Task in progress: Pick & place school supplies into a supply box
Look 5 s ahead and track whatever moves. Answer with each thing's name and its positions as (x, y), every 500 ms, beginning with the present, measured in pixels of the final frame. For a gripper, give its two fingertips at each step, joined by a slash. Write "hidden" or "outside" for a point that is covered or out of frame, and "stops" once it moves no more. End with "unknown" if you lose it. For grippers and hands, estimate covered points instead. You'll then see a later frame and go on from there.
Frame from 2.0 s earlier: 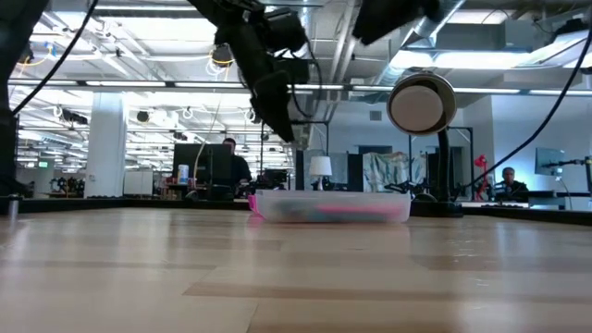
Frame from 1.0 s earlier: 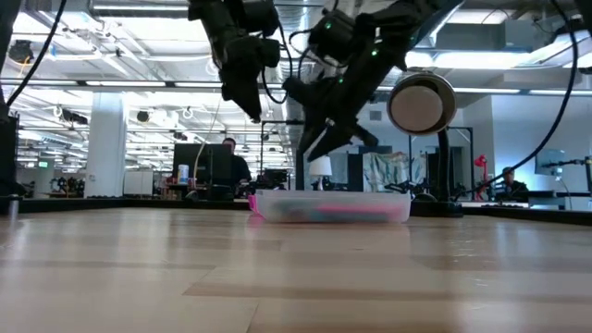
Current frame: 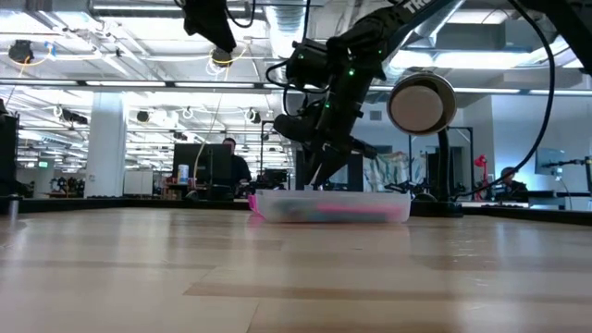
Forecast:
translucent supply box with pink lid: (329, 206) (329, 206) (329, 206) (331, 206) (331, 206) (325, 208) (323, 209) (324, 209) (324, 209) (321, 209) (306, 210)
robot's left gripper: (229, 52)/(232, 49) (229, 50)/(232, 46) (230, 49)/(232, 45) (230, 49)/(232, 45) (230, 49)/(232, 45) (230, 49)/(232, 45) (228, 59)/(229, 56) (232, 111)/(231, 109) (230, 148)/(226, 146) (233, 191)/(229, 191) (209, 202)/(206, 202)
robot's right gripper: (306, 182)/(314, 184) (309, 184)/(318, 185) (313, 184)/(322, 185) (314, 189)/(323, 190) (312, 190)/(321, 191) (303, 189)/(313, 191) (289, 184)/(297, 185) (300, 143)/(310, 145) (324, 118)/(338, 124) (344, 117)/(358, 124) (358, 123)/(372, 128)

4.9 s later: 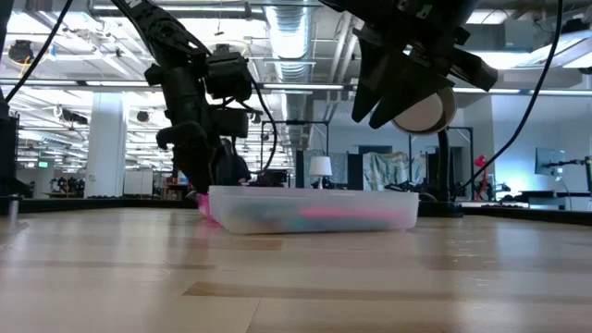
translucent supply box with pink lid: (309, 210) (294, 210) (270, 210) (270, 210) (270, 210) (270, 210) (272, 211) (271, 212) (266, 214) stops
robot's left gripper: (215, 201)/(212, 200) (201, 203)/(197, 201) (183, 203)/(178, 199) (219, 147)/(215, 146) (203, 164)/(196, 165) (182, 208)/(173, 207) (182, 209)/(172, 205) (170, 208)/(160, 203) (145, 220)/(134, 213) (164, 207)/(155, 204) (165, 207)/(159, 205)
robot's right gripper: (357, 122)/(371, 127) (361, 124)/(375, 129) (369, 127)/(382, 131) (374, 120)/(387, 124) (385, 110)/(399, 120) (413, 134)/(429, 147) (439, 157)/(454, 164) (426, 202)/(438, 208) (405, 207)/(417, 210) (420, 209)/(431, 214) (433, 216)/(443, 222)

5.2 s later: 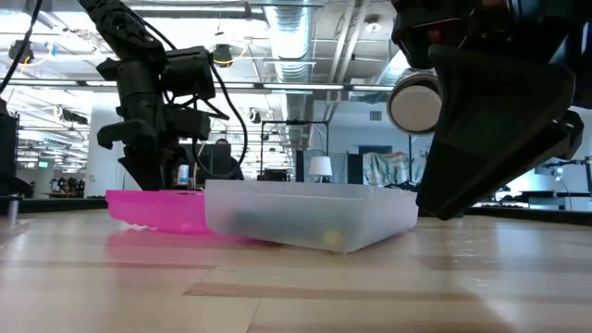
robot's left gripper: (166, 207)/(161, 206) (171, 205)/(169, 206) (171, 199)/(172, 203) (170, 203)/(167, 205) (179, 196)/(175, 196) (180, 195)/(173, 196) (179, 198)/(170, 197) (174, 219)/(163, 219) (186, 216)/(175, 216) stops
robot's right gripper: (430, 215)/(440, 220) (419, 216)/(433, 222) (423, 229)/(441, 237) (397, 204)/(413, 212) (371, 98)/(379, 105) (378, 81)/(380, 95) (430, 175)/(431, 187) (407, 190)/(411, 200) (412, 224)/(419, 229) (412, 235)/(416, 238) (402, 236)/(406, 239)

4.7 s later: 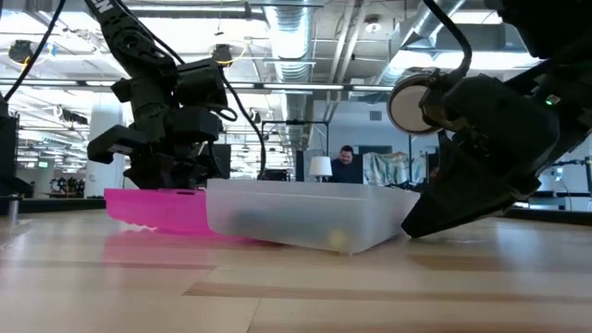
translucent supply box with pink lid: (263, 215) (262, 215) (261, 212) (260, 205) (263, 194) (266, 184) (263, 183) (258, 188) (254, 192) (242, 196) (240, 196)
robot's left gripper: (186, 218)/(174, 217) (185, 215)/(173, 214) (187, 203)/(174, 202) (189, 189)/(175, 187) (193, 174)/(179, 172) (205, 149)/(193, 148) (218, 135)/(207, 134) (239, 99)/(228, 96) (248, 114)/(239, 112) (255, 118)/(245, 114) (223, 152)/(218, 150)
robot's right gripper: (404, 235)/(409, 238) (403, 237)/(407, 239) (404, 238)/(408, 241) (403, 239)/(407, 241) (403, 239)/(407, 242) (402, 239)/(406, 241) (401, 237)/(405, 240) (373, 226)/(378, 230) (336, 214)/(342, 219) (332, 175)/(338, 183) (305, 102)/(307, 112)

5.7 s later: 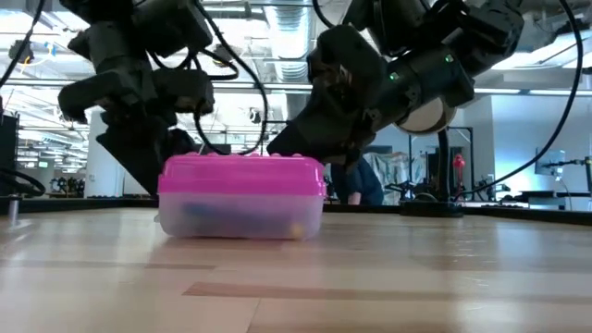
translucent supply box with pink lid: (241, 196) (249, 196) (250, 196) (261, 197) (281, 197) stops
robot's left gripper: (172, 195)/(164, 192) (197, 204)/(191, 200) (200, 203)/(193, 201) (205, 204)/(200, 203) (225, 196)/(222, 194) (228, 174)/(226, 172) (220, 49)/(217, 44) (176, 37)/(172, 29) (155, 34)/(149, 26) (142, 40)/(134, 31) (140, 47)/(131, 38)
robot's right gripper: (269, 155)/(272, 163) (274, 165)/(277, 172) (273, 172)/(277, 180) (273, 125)/(276, 133) (295, 106)/(297, 113) (298, 95)/(300, 102) (351, 34)/(350, 42) (416, 18)/(411, 28) (438, 42)/(434, 52) (445, 58)/(440, 67) (459, 82)/(455, 91)

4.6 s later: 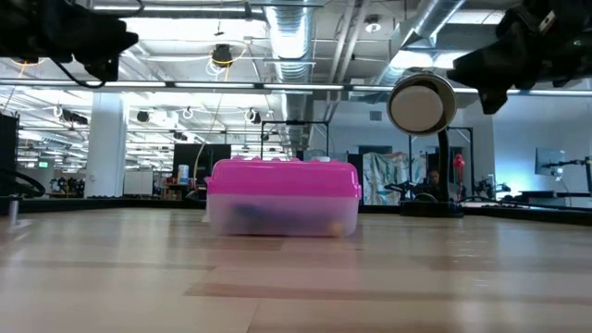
robot's left gripper: (140, 37)/(130, 28) (140, 48)/(132, 40) (136, 65)/(124, 56) (149, 62)/(140, 55) (150, 73)/(141, 66) stops
robot's right gripper: (449, 63)/(444, 72) (461, 80)/(457, 89) (462, 83)/(459, 92) (462, 83)/(459, 92) (462, 86)/(458, 95) stops

